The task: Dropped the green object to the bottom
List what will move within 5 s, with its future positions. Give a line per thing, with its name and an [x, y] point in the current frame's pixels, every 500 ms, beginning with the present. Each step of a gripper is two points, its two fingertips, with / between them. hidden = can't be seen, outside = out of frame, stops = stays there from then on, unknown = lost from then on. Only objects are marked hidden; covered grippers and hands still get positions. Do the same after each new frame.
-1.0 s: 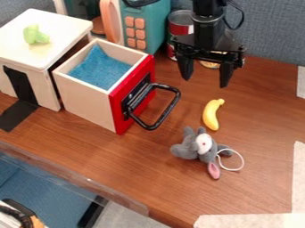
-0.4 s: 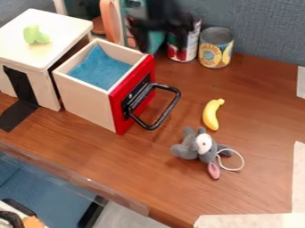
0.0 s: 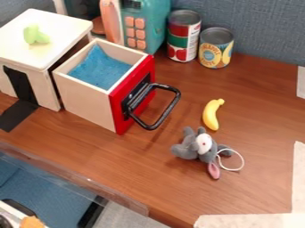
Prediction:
green toy broccoli: [35, 35] [35, 35] [34, 36] [32, 40] [30, 42] [30, 42] [30, 42] [31, 45] [35, 49] [38, 54] [46, 76]
black robot gripper: outside outside [20, 19]/[50, 20] [27, 36]/[52, 38] [36, 32]/[43, 33] [34, 29]/[43, 29] [16, 24]/[41, 24] [15, 36]/[43, 37] [20, 43]/[45, 44] [25, 51]/[46, 52] [32, 72]/[54, 73]

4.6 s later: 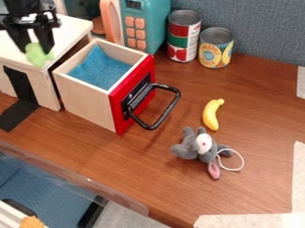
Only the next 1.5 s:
green toy broccoli: [39, 55] [48, 81] [57, 108] [66, 134]
black robot gripper: [26, 52]/[47, 53] [34, 77]/[55, 78] [41, 102]/[64, 103] [49, 127]/[73, 128]

